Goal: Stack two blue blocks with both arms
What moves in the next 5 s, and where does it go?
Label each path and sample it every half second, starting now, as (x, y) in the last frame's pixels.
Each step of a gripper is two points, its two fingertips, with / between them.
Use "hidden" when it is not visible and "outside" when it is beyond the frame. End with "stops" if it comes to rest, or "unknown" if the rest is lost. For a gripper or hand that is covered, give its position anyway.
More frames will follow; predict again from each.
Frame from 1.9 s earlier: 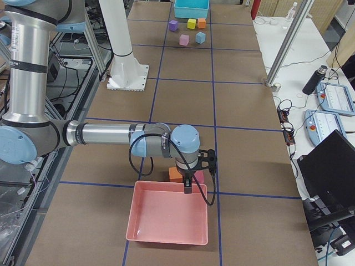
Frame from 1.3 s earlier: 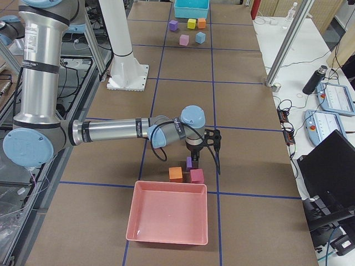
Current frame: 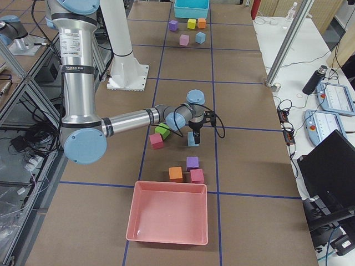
light blue block: (193, 139) (196, 132) (199, 125) (200, 114) (196, 95) (193, 75) (191, 75) (190, 76) stops
left gripper: (197, 144)/(196, 136) (198, 137)/(198, 130) (199, 130)/(200, 123) (198, 120)/(200, 113) (195, 100)/(197, 94) (191, 80)/(193, 75) (189, 79)/(191, 74) (188, 81)/(190, 75) (188, 81)/(189, 75) (197, 80)/(197, 74) (209, 79)/(209, 74)

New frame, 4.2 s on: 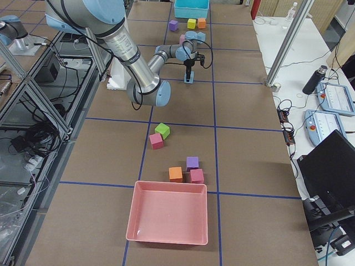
left gripper: (188, 81)/(189, 75) (201, 79)/(202, 73) (206, 94)/(207, 89) (199, 137)/(199, 132) (192, 179)/(191, 175) (188, 194)/(186, 190) (184, 197)/(183, 193) stops
right gripper: outside outside outside outside (204, 9)/(206, 6) (202, 18)/(205, 15) (199, 31)/(204, 27) (198, 34)/(203, 31) (197, 37)/(203, 34) (197, 40)/(202, 37) (198, 41)/(202, 38)

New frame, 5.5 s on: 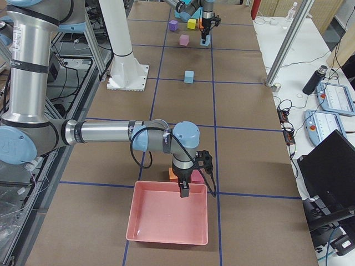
light blue block: (205, 40) (200, 52) (196, 58) (192, 65) (189, 70) stops
right gripper: (204, 43)/(206, 39) (199, 55)/(201, 51) (195, 62)/(196, 57) (191, 68)/(192, 63) (188, 73)/(189, 68) (188, 73)/(189, 68) (188, 74)/(189, 69) (189, 74)/(189, 68) (190, 70)/(190, 65) (192, 63)/(193, 58) (196, 49)/(196, 45)

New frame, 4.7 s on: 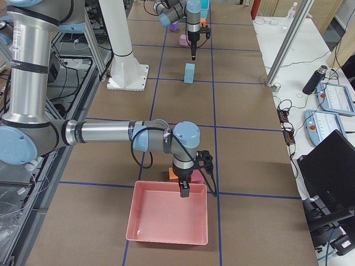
right gripper: (194, 60)/(194, 55) (197, 44)/(197, 40) outside outside outside outside outside outside outside outside outside

